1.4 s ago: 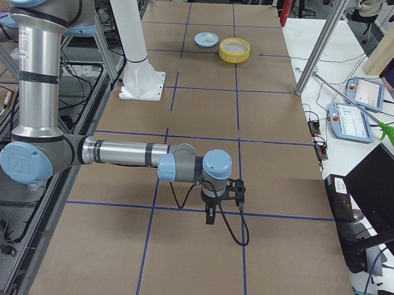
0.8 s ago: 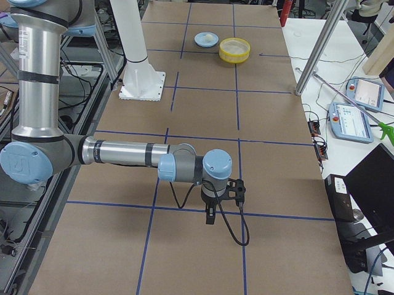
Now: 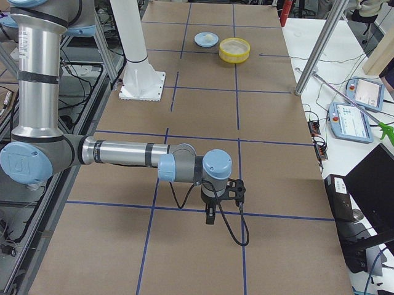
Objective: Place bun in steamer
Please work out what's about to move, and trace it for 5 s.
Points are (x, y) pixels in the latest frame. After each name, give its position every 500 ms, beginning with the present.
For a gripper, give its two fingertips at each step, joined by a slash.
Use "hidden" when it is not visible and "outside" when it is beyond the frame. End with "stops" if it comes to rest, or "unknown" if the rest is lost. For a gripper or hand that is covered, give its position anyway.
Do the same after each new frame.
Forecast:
white bun: (209, 38) (209, 38) (209, 38) (209, 38) (209, 38) (209, 38) (211, 36) (212, 35) (223, 38) (233, 41) (233, 44)
right gripper: outside outside (212, 36)/(212, 33) (211, 37)/(211, 34) (209, 39)/(209, 36) (209, 40)/(209, 37) (210, 38)/(210, 35) (211, 36)/(211, 34) (223, 40)/(223, 37) (232, 43)/(232, 40) (232, 47)/(232, 43)

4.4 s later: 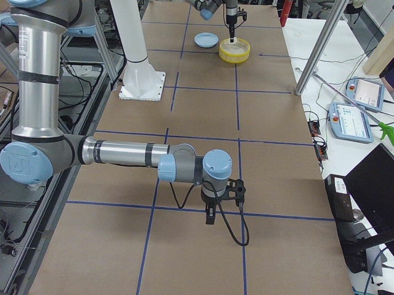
white bun: (233, 41) (233, 44) (233, 47) stops
right gripper: (232, 42)/(232, 39) (232, 46)/(232, 43) (232, 50)/(232, 46) (233, 52)/(233, 48) (235, 48)/(235, 45) (237, 35)/(237, 31) outside outside outside outside outside

